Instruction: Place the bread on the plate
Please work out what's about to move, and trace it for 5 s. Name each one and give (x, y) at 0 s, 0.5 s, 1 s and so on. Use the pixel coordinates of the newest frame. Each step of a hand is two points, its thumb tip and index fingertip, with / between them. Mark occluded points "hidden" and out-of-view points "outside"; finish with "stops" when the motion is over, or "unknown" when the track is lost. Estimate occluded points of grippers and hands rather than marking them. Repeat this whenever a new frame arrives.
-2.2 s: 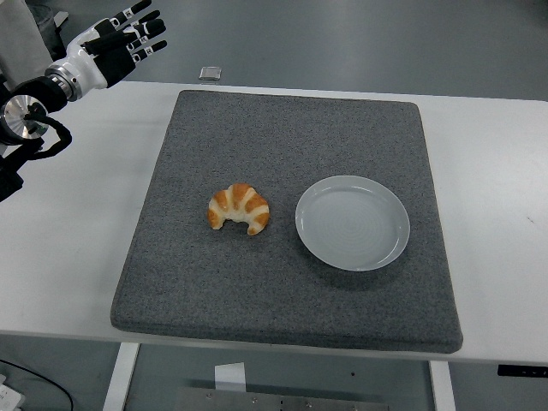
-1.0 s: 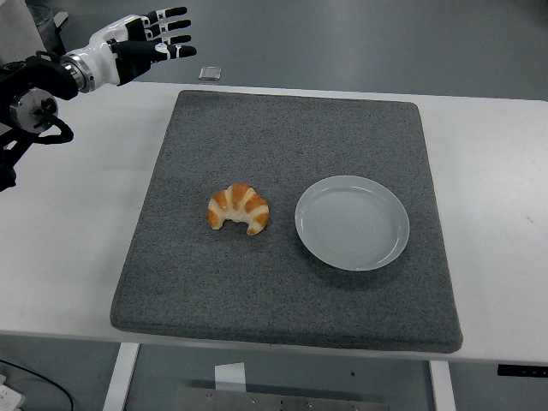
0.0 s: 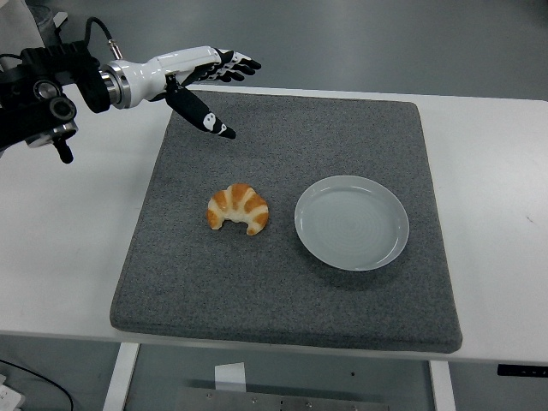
croissant: (239, 207) (239, 207) (239, 207) (239, 207) (240, 206) (240, 205) (237, 192) (241, 158) (255, 124) (291, 134) (328, 148)
white and black robot hand: (235, 136)/(260, 66) (232, 186)/(270, 122) (234, 217)/(273, 158) (237, 226)/(272, 173) (239, 225)/(269, 184) (240, 223)/(266, 196) (237, 208)/(263, 187) (241, 175)/(268, 153) (255, 141)/(283, 117) (291, 151)/(319, 128) (326, 165)/(356, 143)

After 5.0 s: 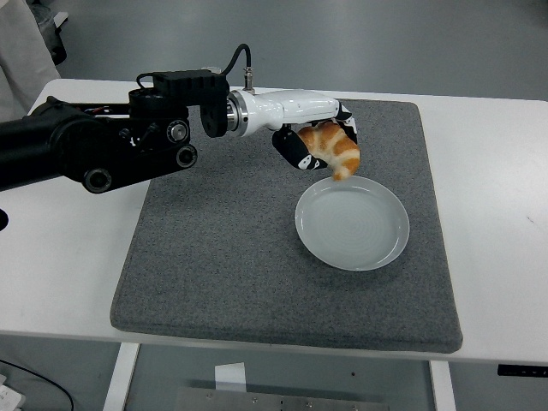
croissant: (328, 148) (345, 176) (352, 204) (355, 213) stops
white and black robot hand: (326, 165)/(356, 143) (343, 192)/(372, 171) (349, 217)/(378, 199) (352, 227)/(382, 207) (353, 225)/(391, 185) (349, 192)/(384, 132) (313, 115)/(329, 51) (243, 45)/(246, 1) (176, 6)/(172, 0) (157, 15)/(145, 0) (148, 10)/(136, 0)

